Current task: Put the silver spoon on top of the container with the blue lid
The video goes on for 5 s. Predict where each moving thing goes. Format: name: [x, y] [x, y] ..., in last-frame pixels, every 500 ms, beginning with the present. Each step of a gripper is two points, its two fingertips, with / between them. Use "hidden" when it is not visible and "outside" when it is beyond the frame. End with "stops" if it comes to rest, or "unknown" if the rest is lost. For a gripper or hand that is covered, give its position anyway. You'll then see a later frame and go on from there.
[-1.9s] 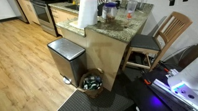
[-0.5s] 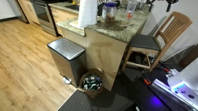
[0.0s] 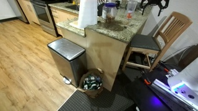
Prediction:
gripper: [157, 16]/[143, 15] [149, 15]/[137, 12] [144, 13]/[136, 9] [142, 14]/[135, 10] [132, 22]/[127, 17] [132, 23]/[128, 18] [131, 28]/[126, 23] [131, 28]/[126, 24] [131, 27]/[128, 25] [129, 26]/[129, 26] [128, 26]/[127, 25]

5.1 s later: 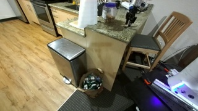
silver spoon: [130, 27] [130, 27] [130, 27] [130, 27] [130, 27] [130, 27] [130, 27] [130, 27] [130, 27] [135, 22] [140, 14]
gripper: [129, 26]/[126, 24] [132, 27]/[128, 23] [132, 27]/[128, 24] [132, 27]/[128, 24] [131, 26]/[127, 23] [136, 24]/[131, 20] [131, 30]/[127, 26] [130, 29]/[127, 26] [128, 28]/[128, 27] [133, 23]/[133, 23] [140, 15]/[140, 15]

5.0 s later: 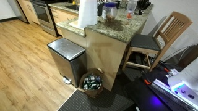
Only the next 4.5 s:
silver spoon: [140, 14] hidden hidden hidden hidden hidden hidden [110, 2] [111, 3] [111, 3]
gripper: [140, 15]/[140, 15] [136, 10]/[136, 10] outside outside outside outside outside [111, 1]/[111, 1] [110, 3]/[110, 3] [112, 3]/[110, 1]

